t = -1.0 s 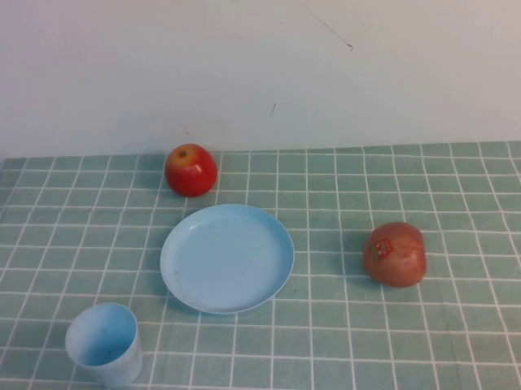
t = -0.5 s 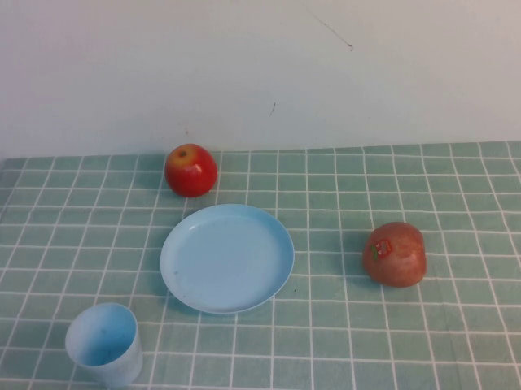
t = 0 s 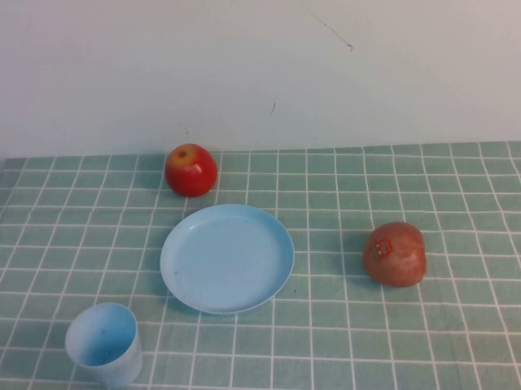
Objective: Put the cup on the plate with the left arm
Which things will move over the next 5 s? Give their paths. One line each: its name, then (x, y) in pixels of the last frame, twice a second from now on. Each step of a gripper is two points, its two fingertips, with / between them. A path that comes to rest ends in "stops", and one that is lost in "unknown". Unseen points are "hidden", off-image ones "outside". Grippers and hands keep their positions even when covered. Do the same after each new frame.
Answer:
light blue cup: (104, 344) (104, 344) (104, 344) (104, 344) (104, 344) (104, 344) (104, 344) (104, 344) (126, 266) (190, 214) (214, 228)
robot's left gripper: outside outside outside outside outside (20, 355)/(31, 354) (37, 338)/(75, 338) (68, 339)/(89, 339) (98, 267)/(99, 267) (169, 216)/(170, 216) (201, 223)/(208, 224)

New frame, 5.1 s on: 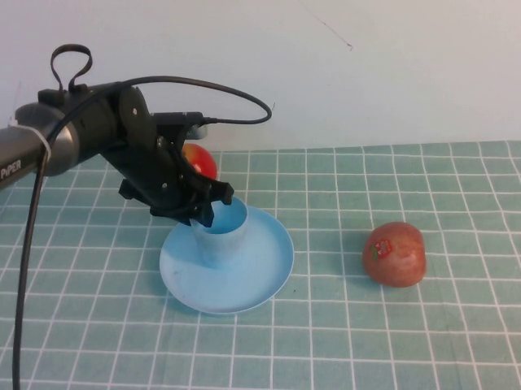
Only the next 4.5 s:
robot's left gripper: (197, 220)/(211, 221) (191, 135)/(193, 135) (105, 73)/(105, 73) (45, 295)/(45, 295) outside outside outside outside outside outside

